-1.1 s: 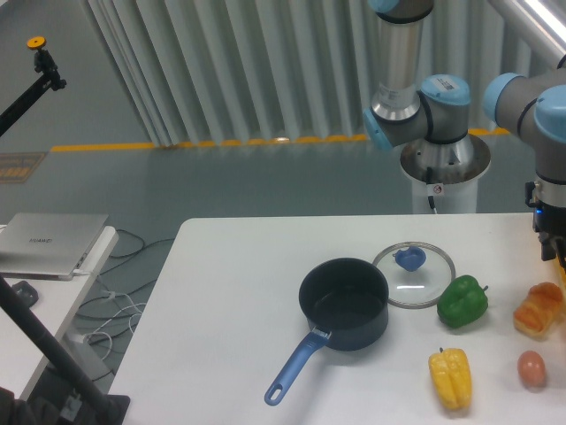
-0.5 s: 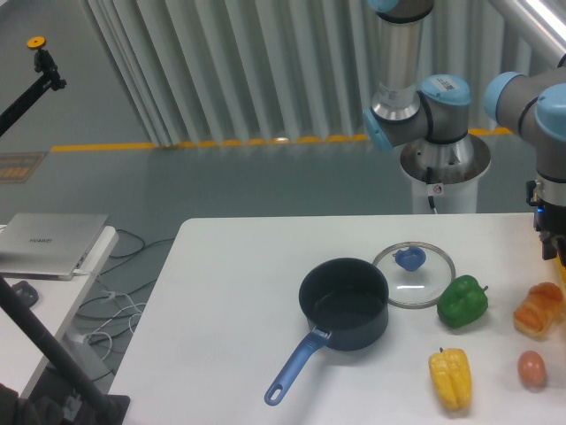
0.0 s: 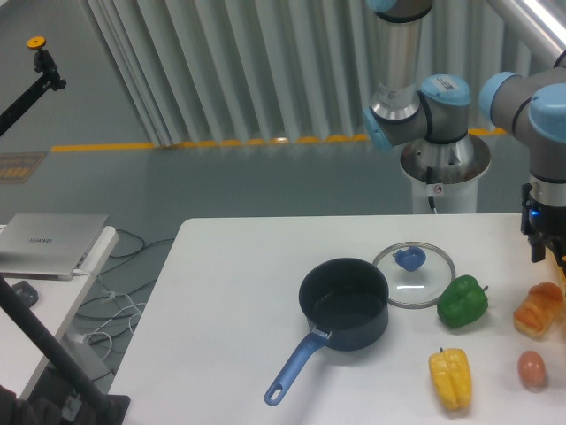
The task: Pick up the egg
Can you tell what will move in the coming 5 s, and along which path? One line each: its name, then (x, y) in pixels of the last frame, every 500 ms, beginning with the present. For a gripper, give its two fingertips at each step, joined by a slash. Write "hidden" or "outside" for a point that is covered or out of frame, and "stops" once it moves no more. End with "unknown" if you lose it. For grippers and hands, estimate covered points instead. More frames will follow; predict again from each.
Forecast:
black two-finger gripper: (538, 261)/(564, 278) (505, 282)/(559, 308) (490, 312)/(549, 331) (490, 330)/(549, 349) (490, 340)/(548, 359) (492, 350)/(550, 370) (498, 355)/(556, 374) (500, 359)/(558, 378) (505, 363)/(553, 380) (512, 367)/(545, 380) (513, 365)/(545, 377)

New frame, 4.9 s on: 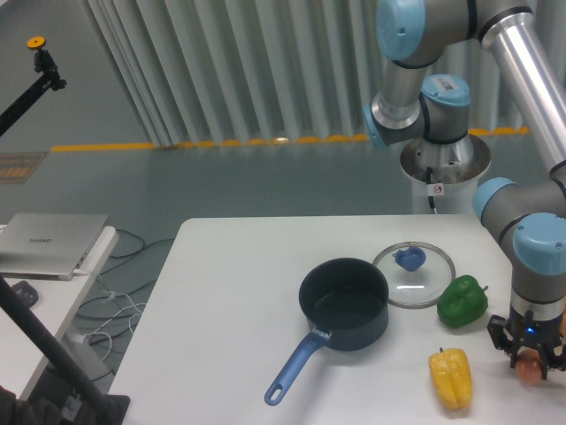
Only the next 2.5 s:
brown egg: (529, 367) (531, 355) (530, 338) (529, 328) (532, 316) (535, 293)
black two-finger gripper: (513, 367)/(545, 379) (515, 358)/(547, 369) (515, 341)/(547, 354) (515, 329)/(546, 344) (518, 316)/(548, 332) (525, 291)/(552, 309)

